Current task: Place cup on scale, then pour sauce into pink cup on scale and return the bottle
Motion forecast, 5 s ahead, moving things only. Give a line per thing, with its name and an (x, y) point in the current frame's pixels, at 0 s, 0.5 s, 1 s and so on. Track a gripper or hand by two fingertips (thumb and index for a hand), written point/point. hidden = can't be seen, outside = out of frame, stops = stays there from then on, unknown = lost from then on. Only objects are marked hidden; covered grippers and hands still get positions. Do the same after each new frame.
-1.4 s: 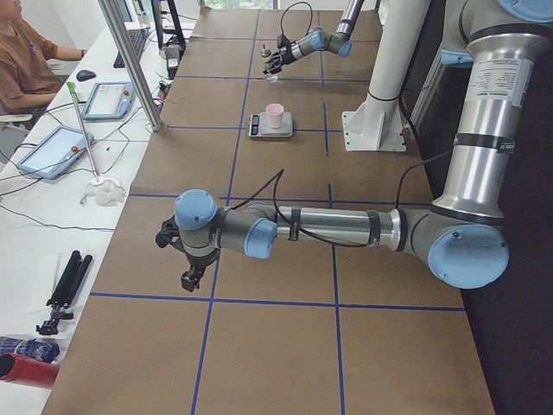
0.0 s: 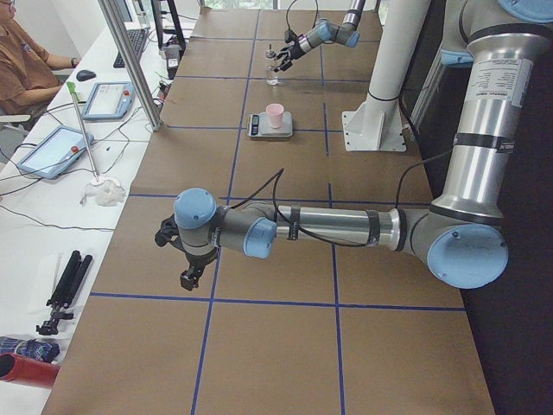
seated person's hand: (77, 60)/(79, 63) (77, 60)/(79, 63) (77, 60)/(79, 63) (76, 60)/(79, 63) (76, 60)/(79, 63) (76, 60)/(79, 63) (76, 59)/(79, 62) (73, 63)/(76, 67) (69, 69)/(71, 73) (64, 76)/(67, 79) outside
robot's left gripper: (195, 284)/(214, 258) (196, 285)/(214, 259) (196, 284)/(214, 258) (196, 284)/(214, 258) (196, 282)/(215, 257) (201, 284)/(219, 258) (205, 300)/(222, 272) (208, 312)/(224, 284) (215, 319)/(230, 289) (220, 320)/(234, 290) (222, 320)/(234, 289)
robot's right gripper: (275, 74)/(275, 64) (288, 64)/(287, 53) (299, 50)/(298, 36) (286, 37)/(285, 23) (263, 23)/(260, 12) (264, 16)/(260, 9) (266, 20)/(263, 13) (268, 22)/(267, 17) (269, 16)/(269, 12) stops

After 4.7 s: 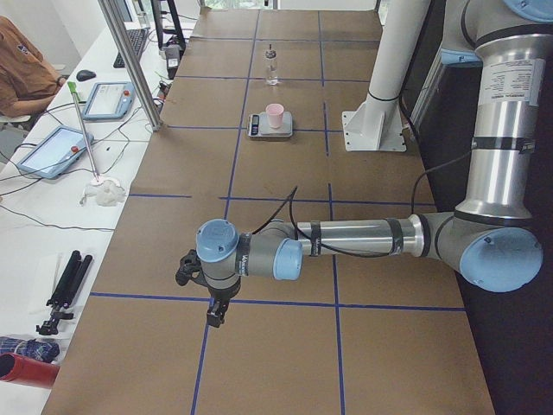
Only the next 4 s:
robot's left gripper: (221, 320)/(235, 290) (223, 317)/(233, 286) (221, 305)/(230, 274) (220, 301)/(228, 270) stops

